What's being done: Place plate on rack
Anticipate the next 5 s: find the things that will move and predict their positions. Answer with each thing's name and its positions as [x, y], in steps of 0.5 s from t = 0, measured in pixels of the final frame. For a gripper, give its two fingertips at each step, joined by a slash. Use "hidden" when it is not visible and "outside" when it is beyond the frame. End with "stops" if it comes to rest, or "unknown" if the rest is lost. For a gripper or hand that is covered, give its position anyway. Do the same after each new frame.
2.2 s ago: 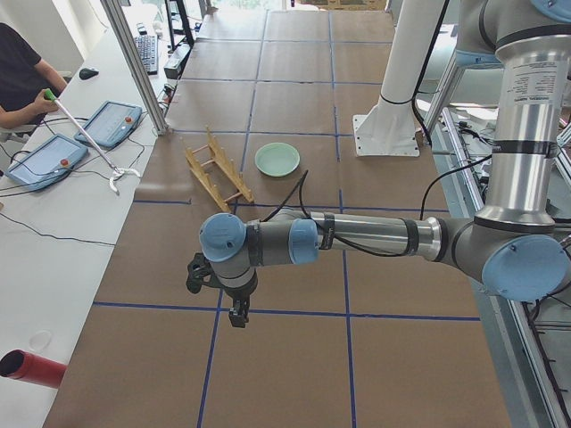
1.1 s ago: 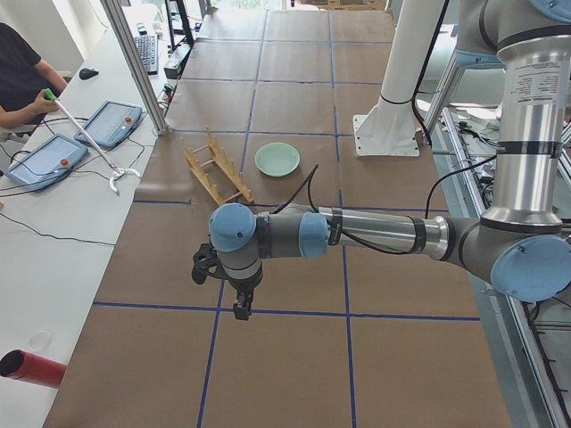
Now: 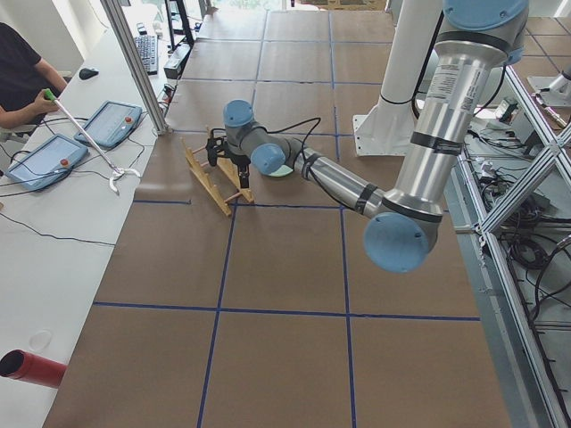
light green plate: [277, 160] [277, 160] [277, 160] [277, 160] [277, 159] [277, 157] [277, 156] [250, 128] [224, 103] [204, 110] [185, 116]
robot gripper: [244, 188]/[244, 185] [258, 160]/[258, 157] [268, 144]/[269, 140] [275, 149]/[276, 144] [276, 147]/[277, 144] [275, 144]/[276, 141] [274, 141]/[275, 139] [252, 113]/[252, 112] [231, 89]/[230, 87] [215, 99]/[213, 97] [199, 109]/[197, 107]

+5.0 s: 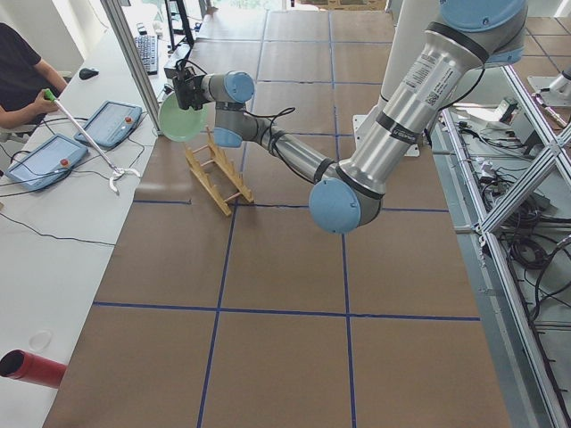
light green plate: [183, 117] [189, 122] [191, 125] [193, 127] [195, 130] [196, 132] [197, 135] stops
robot gripper: [197, 110]/[195, 108] [202, 115]/[200, 113] [204, 118]/[202, 116] [206, 121]/[204, 119] [207, 125]/[205, 123] [209, 128]/[206, 126] [210, 132]/[207, 129] [208, 140]/[205, 137] [190, 170]/[191, 167] [208, 217]/[209, 214] [234, 268]/[235, 264]

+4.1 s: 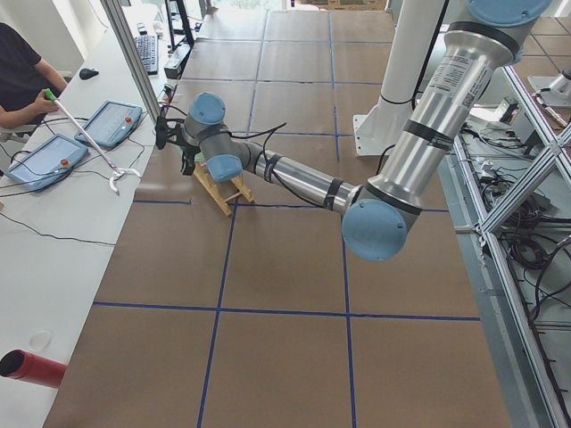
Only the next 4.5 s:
robot gripper: [186, 176]/[188, 172] [213, 227]/[214, 223] [239, 278]/[240, 273] [258, 315]/[259, 311] [259, 316]/[259, 312] [256, 318]/[257, 314] [253, 320]/[254, 316] stops

